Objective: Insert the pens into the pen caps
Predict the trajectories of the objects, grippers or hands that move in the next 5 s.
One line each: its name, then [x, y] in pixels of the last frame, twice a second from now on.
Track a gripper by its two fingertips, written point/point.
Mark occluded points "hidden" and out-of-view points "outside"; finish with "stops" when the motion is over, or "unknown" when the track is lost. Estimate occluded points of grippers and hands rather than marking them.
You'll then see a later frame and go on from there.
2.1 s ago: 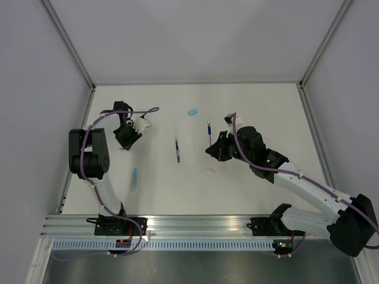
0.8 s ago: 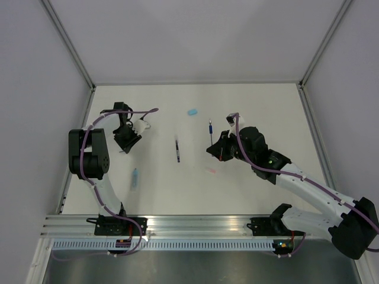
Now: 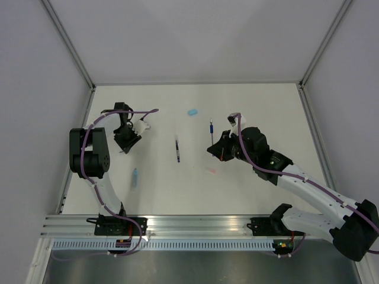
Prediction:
blue ballpoint pen: [212, 137] [213, 137] [212, 138] [209, 140] [192, 147] [179, 151] [173, 148] [171, 146] [171, 147] [170, 151] [169, 155]
dark blue pen cap: [124, 151] [125, 152] [133, 150] [147, 136] [160, 122] [164, 118] [163, 122] [164, 127] [165, 132] [164, 137] [162, 142]
robot's left gripper: [124, 149]/[127, 153] [126, 151]/[127, 152] [134, 149]/[135, 150] [148, 135]/[148, 136] [167, 117]/[168, 118] [163, 116]/[163, 116] [163, 120]/[164, 121] [164, 125]/[165, 126] [165, 131]/[166, 131] [166, 136]/[168, 143] [164, 133]/[167, 143]
robot's right gripper: [210, 148]/[210, 148] [210, 148]/[210, 148] [210, 148]/[210, 148] [207, 150]/[207, 150] [192, 161]/[192, 161] [179, 161]/[179, 161] [173, 160]/[173, 160] [171, 156]/[171, 156] [171, 157]/[171, 157] [171, 158]/[171, 158] [171, 169]/[171, 169]

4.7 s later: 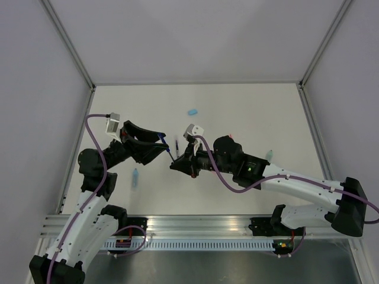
blue ballpoint pen: [169, 153] [169, 157] [169, 160] [169, 159] [171, 156] [177, 149] [188, 150] [194, 150] [192, 150] [188, 151] [188, 151]
dark blue pen cap: [162, 140] [162, 144] [162, 147] [162, 146] [163, 143] [171, 137] [185, 135] [193, 134] [192, 136] [189, 139] [189, 140]
robot's left gripper: [165, 134]/[168, 144] [164, 132]/[167, 143] [167, 142]/[167, 142] [166, 144]/[166, 144] [168, 139]/[168, 139] [176, 131]/[176, 131] [191, 130]/[191, 130] [198, 127]/[198, 127] [194, 138]/[194, 138] [187, 136]/[192, 136] [180, 132]/[195, 133]
robot's right gripper: [171, 164]/[171, 164] [171, 169]/[171, 169] [170, 171]/[170, 171] [171, 170]/[171, 170] [173, 164]/[173, 164] [182, 156]/[182, 156] [187, 155]/[190, 152] [205, 163]/[211, 159] [208, 160]/[214, 157] [209, 160]/[215, 156] [217, 147]/[226, 146]

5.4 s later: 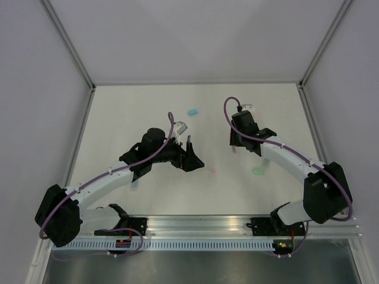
pink highlighter: [232, 143] [232, 143] [232, 143] [226, 140] [203, 142] [197, 153] [194, 152] [186, 148] [174, 143] [163, 144] [158, 144]
robot's left gripper: [191, 157]/[203, 163] [193, 159]/[202, 167] [191, 158]/[200, 166] [191, 157]/[200, 165] [198, 161]/[203, 168] [201, 164]/[202, 170] [201, 167]/[201, 167] [191, 158]/[191, 158] [181, 152]/[181, 152] [171, 152]/[171, 152] [169, 152]/[169, 152]
robot's right gripper: [233, 139]/[241, 140] [230, 137]/[236, 136] [230, 144]/[235, 143] [229, 142]/[229, 142] [202, 142]/[202, 142] [196, 153]/[196, 153] [195, 155]/[197, 154] [208, 159]/[216, 157] [205, 153]/[212, 148] [210, 171]/[215, 165] [211, 174]/[215, 168]

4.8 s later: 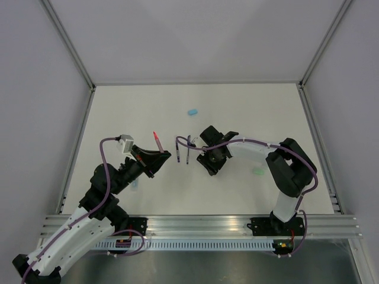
pink highlighter: [158, 144] [158, 143] [165, 143] [183, 149] [189, 152] [189, 152] [189, 152] stops
translucent pink cap: hidden hidden [212, 159] [207, 132] [194, 127] [190, 130] [188, 133] [187, 135] [186, 141] stops
robot's left gripper: [170, 152]/[170, 152] [169, 151]/[169, 151] [172, 150]/[172, 150] [192, 162]/[192, 162] [196, 164]/[196, 164] [195, 164]/[195, 164] [195, 164]/[195, 164] [194, 163]/[194, 163] stops
robot's right gripper: [211, 174]/[215, 169] [210, 170]/[212, 167] [211, 166]/[211, 166] [207, 114]/[207, 114] [194, 126]/[194, 126] [188, 131]/[188, 131] [188, 131]/[188, 131] [187, 134]/[187, 134] [185, 141]/[185, 141] [183, 137]/[191, 129] [176, 129]/[185, 124]

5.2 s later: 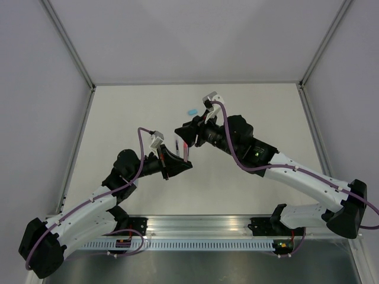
pink highlighter: [186, 153] [186, 153] [188, 153] [192, 153] [197, 153] [198, 149] [196, 136] [196, 135] [198, 143] [200, 150] [203, 153]
translucent pink cap: [185, 141] [185, 142] [188, 143] [193, 143] [199, 144] [200, 140] [197, 126] [196, 126] [198, 134] [200, 142] [204, 145]
robot's left gripper: [192, 164]/[192, 164] [192, 164]/[192, 164] [192, 166]/[192, 166] [196, 162]/[196, 162] [200, 159]/[200, 159] [200, 162]/[200, 162] [198, 148]/[198, 148] [202, 142]/[202, 142] [200, 160]/[200, 160] stops
robot's right gripper: [176, 129]/[183, 124] [177, 135]/[177, 135] [178, 139]/[178, 139] [185, 136]/[186, 136] [195, 134]/[196, 134] [200, 138]/[200, 138] [202, 140]/[210, 141] [232, 148]/[242, 149] [227, 152]/[237, 152] [226, 153]/[237, 153] [222, 155]/[232, 154]

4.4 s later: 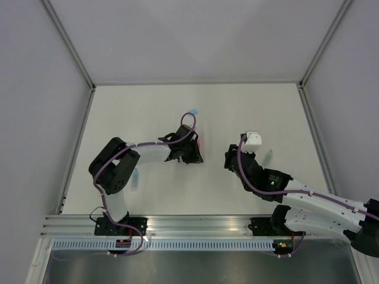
pale green highlighter: [268, 160] [268, 160] [268, 160] [268, 160] [268, 160] [268, 160] [266, 159] [263, 157] [262, 158] [260, 156] [252, 152]
robot's left gripper: [201, 161]/[202, 161] [200, 161]/[203, 161] [194, 162]/[197, 161] [184, 150]/[198, 152] [181, 165]/[194, 171] [180, 160]/[193, 165] [180, 159]/[193, 164] [181, 160]/[194, 166] [182, 161]/[195, 167] [183, 161]/[195, 167] [193, 157]/[204, 163]
robot's right gripper: [227, 153]/[237, 153] [222, 155]/[233, 154] [223, 154]/[233, 154] [253, 142]/[264, 146] [260, 150]/[272, 155] [263, 156]/[274, 161] [262, 155]/[270, 158] [263, 151]/[267, 153] [261, 152]/[268, 154] [260, 153]/[264, 154] [253, 148]/[256, 150]

